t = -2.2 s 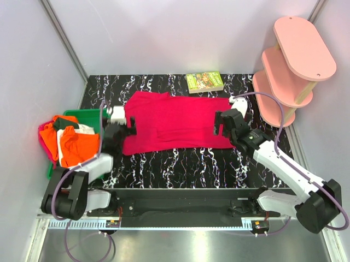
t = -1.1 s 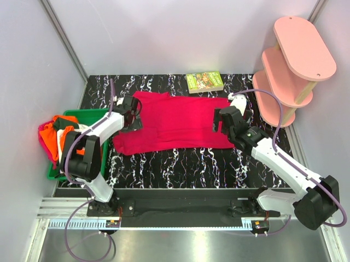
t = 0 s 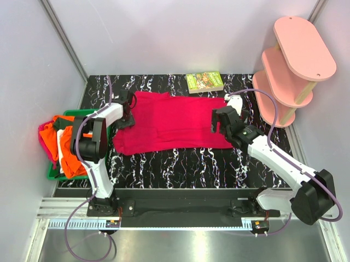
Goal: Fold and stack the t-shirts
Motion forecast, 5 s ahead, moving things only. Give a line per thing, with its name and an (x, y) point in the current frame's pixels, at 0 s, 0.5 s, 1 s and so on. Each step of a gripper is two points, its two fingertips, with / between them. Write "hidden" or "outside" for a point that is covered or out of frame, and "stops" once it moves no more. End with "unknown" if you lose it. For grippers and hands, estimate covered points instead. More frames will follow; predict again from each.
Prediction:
left gripper: (120, 128)/(134, 124) (123, 128)/(132, 125) (127, 127)/(136, 125) (129, 127)/(138, 124) (129, 127)/(138, 124) (129, 127)/(137, 124) (127, 127)/(136, 124) (125, 127)/(135, 123) (129, 123)/(146, 118) (132, 136)/(152, 132) (132, 144)/(151, 140)
right gripper: (213, 132)/(224, 135) (213, 132)/(224, 135) (220, 131)/(231, 134) (224, 126)/(235, 129) (224, 126)/(235, 129) (225, 127)/(236, 130) (227, 129)/(238, 131) (228, 129)/(238, 132) (224, 122)/(238, 128) (222, 135)/(237, 140) (222, 141)/(238, 147)

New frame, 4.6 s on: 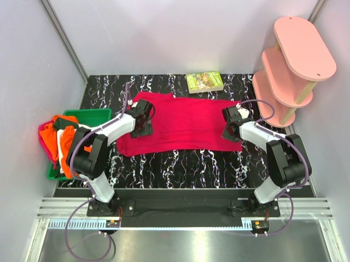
red t-shirt: (178, 124) (178, 127) (179, 131) (179, 138) (179, 138) (179, 138) (179, 138) (179, 138) (179, 138) (179, 139) (182, 143)
left gripper: (132, 137)/(152, 133) (132, 145)/(151, 141) (131, 154)/(149, 150) (131, 151)/(150, 148) (133, 127)/(153, 122) (133, 100)/(149, 97) (134, 100)/(150, 97) (139, 103)/(150, 101) (139, 104)/(147, 102) (139, 113)/(147, 111) (141, 131)/(149, 129)
right gripper: (222, 136)/(237, 141) (222, 142)/(238, 147) (222, 148)/(240, 154) (223, 143)/(241, 150) (223, 122)/(243, 130) (223, 119)/(243, 127) (224, 120)/(243, 128) (224, 121)/(243, 129) (224, 124)/(243, 132) (224, 127)/(243, 135) (223, 130)/(242, 137)

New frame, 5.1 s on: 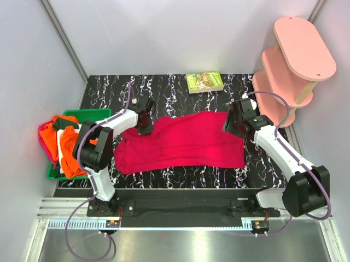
left gripper: (141, 134)/(150, 133) (136, 138)/(157, 135) (139, 123)/(157, 120) (138, 129)/(156, 127) (138, 132)/(156, 129) (141, 137)/(153, 135) (142, 140)/(155, 139) (140, 138)/(159, 136) (139, 136)/(155, 134) (140, 136)/(150, 133) (140, 135)/(149, 133)

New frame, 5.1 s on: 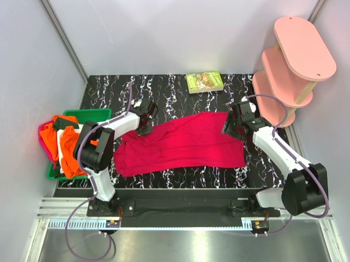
red t-shirt: (183, 145) (183, 145) (183, 145) (183, 145) (183, 145) (182, 144) (180, 140) (179, 130) (179, 128) (179, 128) (177, 123)
left gripper: (140, 135)/(149, 133) (140, 130)/(149, 128) (140, 128)/(149, 126) (141, 128)/(149, 126) (141, 128)/(149, 126) (140, 125)/(149, 123) (136, 108)/(144, 106) (132, 91)/(139, 89) (131, 88)/(139, 85) (133, 86)/(140, 83) (130, 80)/(137, 77)
right gripper: (222, 133)/(242, 140) (226, 116)/(243, 125) (230, 111)/(244, 118) (232, 110)/(245, 117) (234, 111)/(245, 116) (236, 112)/(245, 116) (237, 104)/(245, 108) (237, 93)/(244, 97) (238, 95)/(245, 98) (238, 94)/(246, 98) (236, 91)/(244, 95)

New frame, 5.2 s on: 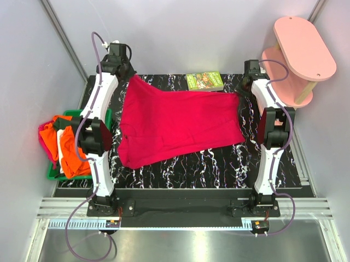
red t-shirt: (176, 121) (177, 121) (178, 121) (178, 121) (180, 123) (179, 129) (178, 134) (178, 136) (178, 137) stops
left gripper: (129, 78)/(136, 75) (127, 81)/(134, 78) (124, 86)/(131, 83) (120, 89)/(128, 86) (116, 99)/(124, 96) (116, 109)/(124, 106) (118, 120)/(125, 116) (120, 127)/(128, 123) (122, 134)/(130, 130) (124, 142)/(133, 137) (125, 150)/(135, 145)
right gripper: (236, 91)/(243, 94) (236, 86)/(244, 90) (238, 84)/(245, 88) (240, 85)/(248, 88) (241, 88)/(249, 92) (241, 99)/(249, 103) (242, 109)/(249, 113) (242, 114)/(250, 118) (242, 119)/(250, 123) (242, 122)/(251, 127) (242, 124)/(255, 131)

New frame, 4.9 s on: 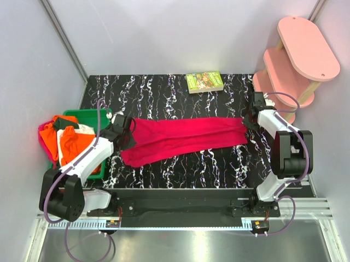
left gripper: (126, 149)/(136, 144) (121, 153)/(135, 147) (126, 146)/(144, 140) (131, 140)/(151, 134) (133, 139)/(153, 133) (132, 145)/(152, 140) (130, 140)/(151, 134) (130, 147)/(150, 142) (129, 151)/(148, 147) (131, 151)/(150, 149) (135, 136)/(153, 133)
right gripper: (243, 123)/(253, 129) (241, 124)/(259, 135) (239, 121)/(255, 129) (237, 119)/(251, 126) (233, 129)/(247, 136) (232, 140)/(248, 146) (232, 114)/(246, 120) (228, 118)/(242, 123) (226, 126)/(240, 130) (225, 130)/(239, 134) (228, 142)/(241, 146)

